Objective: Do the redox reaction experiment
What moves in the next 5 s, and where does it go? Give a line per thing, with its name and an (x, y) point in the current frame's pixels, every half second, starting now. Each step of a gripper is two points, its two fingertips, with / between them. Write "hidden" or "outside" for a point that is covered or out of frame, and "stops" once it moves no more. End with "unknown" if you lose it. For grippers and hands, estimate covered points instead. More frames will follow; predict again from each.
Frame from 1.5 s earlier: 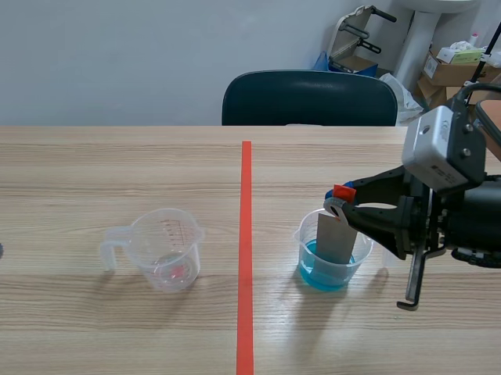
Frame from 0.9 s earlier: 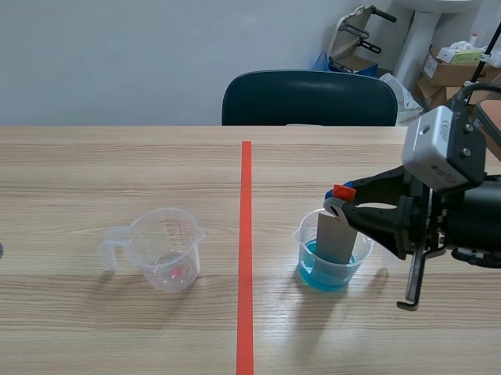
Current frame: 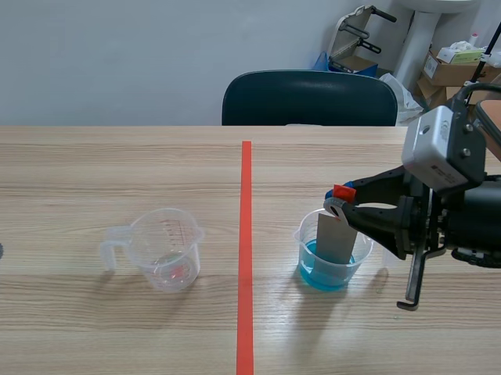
metal plate with red tape tab: (335, 237) (336, 236) (342, 215) (342, 193) (343, 163) (346, 142) (354, 134) stops
robot's left gripper: outside outside outside outside outside outside outside outside outside outside outside/(2, 248)
robot's right gripper: (333, 200)/(334, 198) (333, 199)/(334, 198) (340, 173)/(341, 171) (338, 144)/(338, 142) (342, 94)/(343, 92) (341, 65)/(341, 62) (352, 54)/(353, 51) stops

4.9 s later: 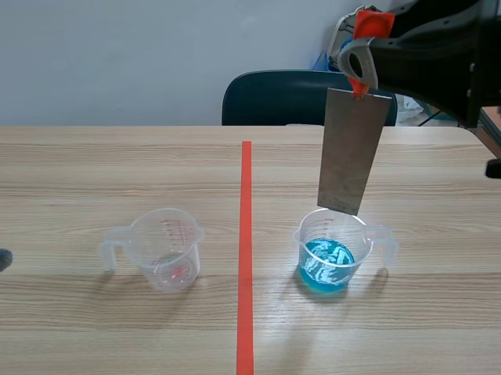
robot's left gripper: outside outside/(6, 251) outside/(5, 251) outside/(5, 251) outside/(2, 226) (13, 190)/(13, 190) (83, 168)/(83, 168) (189, 211)/(189, 211) (239, 220)/(239, 220) (265, 229)/(265, 229) (286, 223)/(286, 223)

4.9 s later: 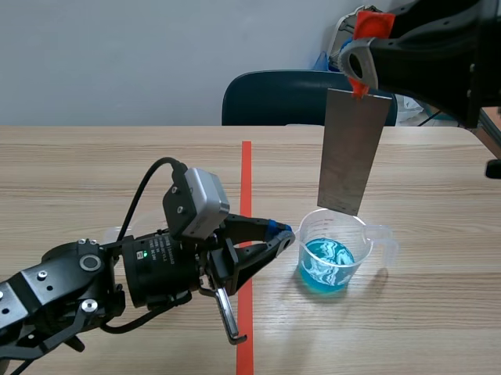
robot's left gripper: (286, 233)/(286, 233) (288, 221)/(288, 221) (302, 217)/(302, 217) (281, 218)/(281, 218) (159, 221)/(164, 235) (26, 170)/(19, 230) outside (9, 160)/outside (8, 162)/outside outside outside

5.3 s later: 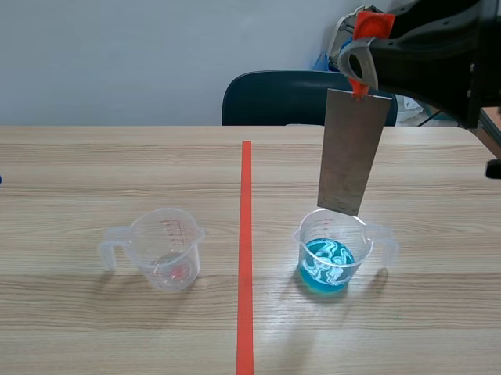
metal plate with red tape tab: (354, 134) (354, 134) (354, 134) (354, 134) (354, 134) (340, 134) (307, 132) (274, 130) (229, 124) (171, 116) (134, 134)
robot's right gripper: (352, 54)/(353, 52) (352, 54)/(353, 52) (352, 54)/(353, 52) (352, 54)/(353, 52) (352, 54)/(353, 52) (352, 54)/(353, 52) (347, 60)/(347, 58) (287, 44)/(288, 42) (209, 42)/(210, 40) (140, 29)/(141, 27) (94, 53)/(96, 51)

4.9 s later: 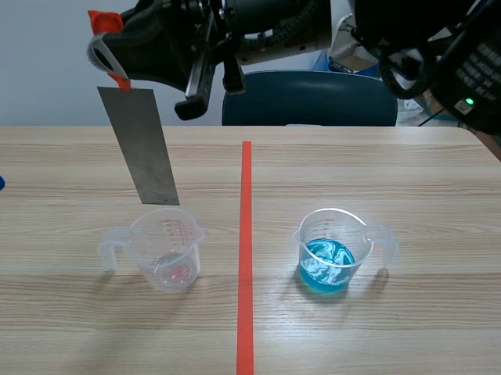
metal plate with red tape tab: (138, 128) (121, 156) (126, 156) (126, 157) (126, 157) (127, 157) (127, 157) (129, 160) (130, 162) (130, 179) (141, 196)
robot's left gripper: outside outside outside outside outside stops
robot's right gripper: (101, 46)/(102, 44) (77, 80)/(78, 78) (81, 83)/(82, 82) (81, 83)/(82, 82) (81, 84)/(82, 82) (81, 84)/(82, 82) (82, 84)/(83, 83) (82, 84)/(83, 83) (97, 88)/(98, 87) (92, 111)/(93, 109) (106, 127)/(107, 126)

